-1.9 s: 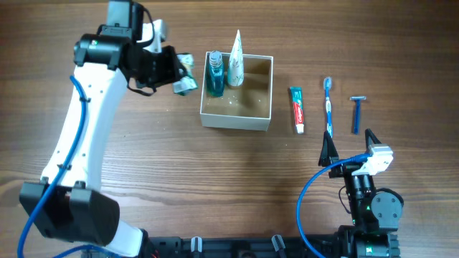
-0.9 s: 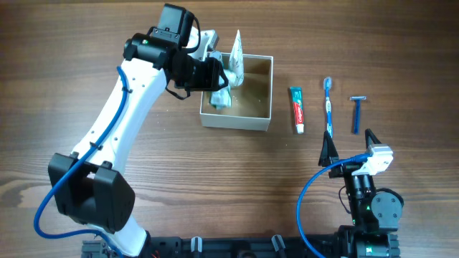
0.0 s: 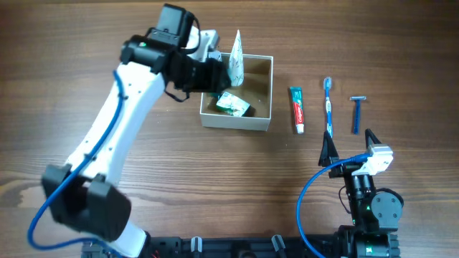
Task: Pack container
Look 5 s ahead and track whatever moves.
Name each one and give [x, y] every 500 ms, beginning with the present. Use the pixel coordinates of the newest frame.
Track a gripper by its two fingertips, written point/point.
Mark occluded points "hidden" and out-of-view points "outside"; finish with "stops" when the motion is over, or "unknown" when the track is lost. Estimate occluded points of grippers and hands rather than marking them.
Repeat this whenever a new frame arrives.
robot's left gripper: [209, 82]/[228, 83] [124, 87]/[163, 80] [71, 100]/[108, 82] [70, 94]/[105, 75] stops
robot's right gripper: [328, 132]/[365, 130] [328, 132]/[365, 130] [328, 132]/[365, 130] [328, 132]/[365, 130] [328, 132]/[365, 130] [328, 131]/[365, 130] [349, 125]/[374, 122] [338, 80]/[375, 73] [310, 71]/[342, 78] [292, 98]/[324, 99] [292, 105]/[323, 105]

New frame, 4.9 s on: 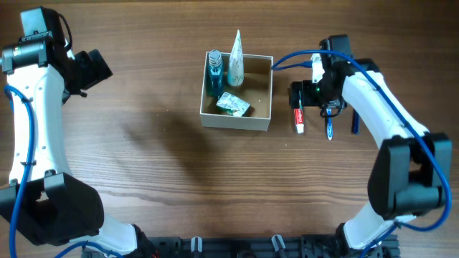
red and green toothpaste tube: [297, 110] [297, 110] [297, 110] [299, 104] [298, 94] [275, 96] [253, 99] stops
robot's right gripper: [292, 103]/[324, 103] [285, 113]/[316, 110] [288, 113]/[311, 110] [299, 111]/[301, 110] [302, 78]/[304, 78] [264, 66]/[271, 68] [263, 67]/[297, 76] [316, 73]/[352, 78] [314, 112]/[348, 113] [310, 109]/[343, 110] [308, 113]/[340, 113]

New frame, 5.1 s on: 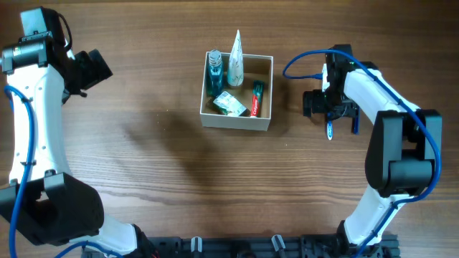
blue and white toothbrush: [328, 108] [323, 108] [316, 89] [288, 65] [260, 78] [252, 91] stops
robot's right gripper: [308, 113]/[339, 113] [316, 114]/[328, 114] [318, 110]/[319, 110] [284, 60]/[284, 60] [255, 60]/[275, 74] [307, 60]/[333, 79] [373, 75]/[406, 85] [363, 89]/[394, 96] [353, 91]/[384, 96] [344, 110]/[375, 116] [338, 115]/[368, 121]

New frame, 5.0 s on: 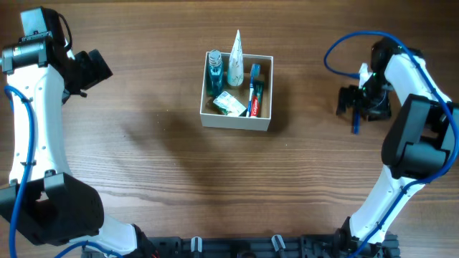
blue disposable razor: [357, 114] [354, 114] [336, 97] [299, 76] [264, 92] [244, 102] stops
robot's right gripper: [338, 115]/[368, 121] [348, 118]/[355, 120] [342, 103]/[343, 103] [274, 71]/[274, 72] [258, 73]/[282, 90] [323, 64]/[357, 86] [356, 79]/[389, 112] [358, 73]/[393, 105] [369, 56]/[416, 68] [350, 102]/[396, 104] [346, 121]/[390, 123]

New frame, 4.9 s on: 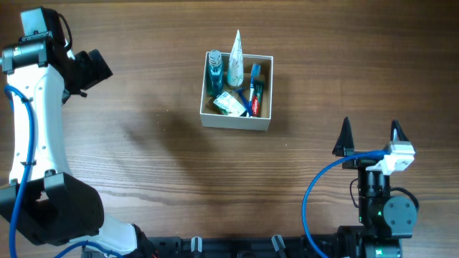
robot's left gripper: [70, 94]/[105, 75] [70, 94]/[105, 75] [70, 94]/[105, 75] [70, 94]/[105, 75] [70, 94]/[105, 75] [70, 94]/[105, 75] [62, 84]/[97, 64] [100, 99]/[134, 85] [110, 126]/[145, 118] [109, 136]/[143, 130] [113, 140]/[146, 133]
robot's right gripper: [348, 119]/[392, 121] [344, 125]/[387, 127] [338, 128]/[379, 130] stops

